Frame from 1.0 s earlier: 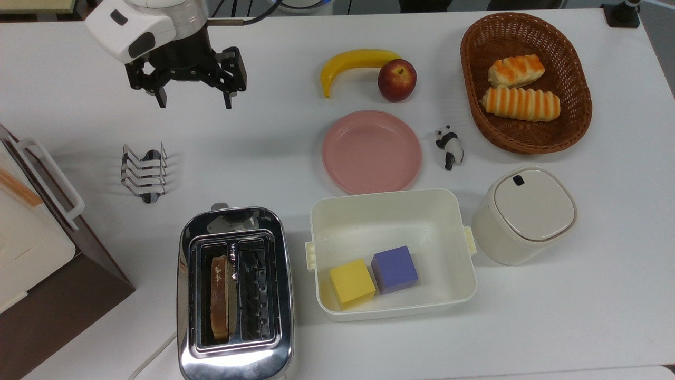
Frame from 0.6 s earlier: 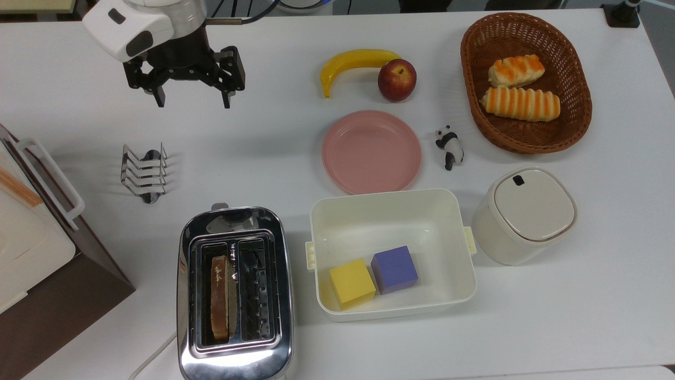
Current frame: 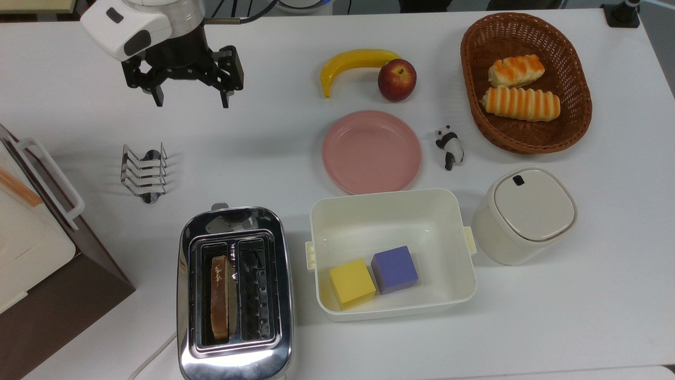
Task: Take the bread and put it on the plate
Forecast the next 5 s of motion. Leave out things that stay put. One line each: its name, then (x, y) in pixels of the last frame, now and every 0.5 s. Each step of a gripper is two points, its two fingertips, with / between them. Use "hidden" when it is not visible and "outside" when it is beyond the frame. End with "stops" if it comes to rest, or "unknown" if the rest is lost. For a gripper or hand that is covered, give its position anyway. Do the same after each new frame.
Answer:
slice of brown bread: (224, 296) (224, 296) (224, 296) (224, 296) (224, 296) (224, 296) (224, 296) (224, 296) (226, 297) (218, 299) (185, 295)
gripper: (163, 103)/(223, 104) (163, 103)/(223, 104) (161, 106)/(222, 107) (156, 132)/(219, 133) (168, 160)/(230, 164) (171, 187)/(232, 193) (175, 223)/(235, 230) (190, 252)/(251, 258) (210, 267)/(243, 271) (214, 273)/(222, 274) (179, 260)/(184, 261)

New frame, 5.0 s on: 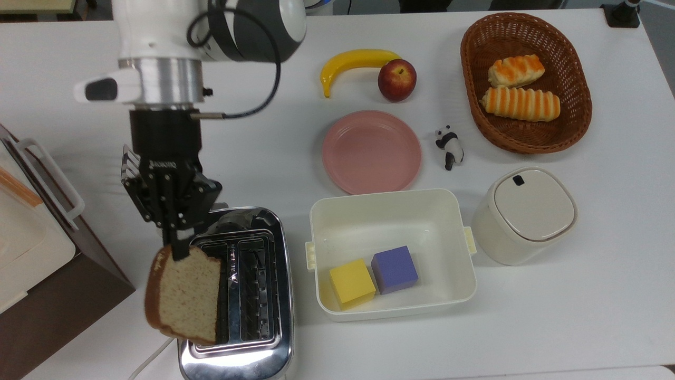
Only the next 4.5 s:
slice of brown bread: (184, 294) (181, 262) (227, 191) (287, 150) (337, 147) (350, 154) (365, 157) (379, 172) stops
gripper: (177, 259)/(183, 260) (173, 219)/(179, 220) (216, 147)/(223, 148) (284, 121)/(289, 121) (333, 130)/(338, 130) (350, 140)/(355, 139) (363, 137)/(381, 133) (347, 132)/(396, 120) (284, 118)/(340, 112) (203, 103)/(262, 106)

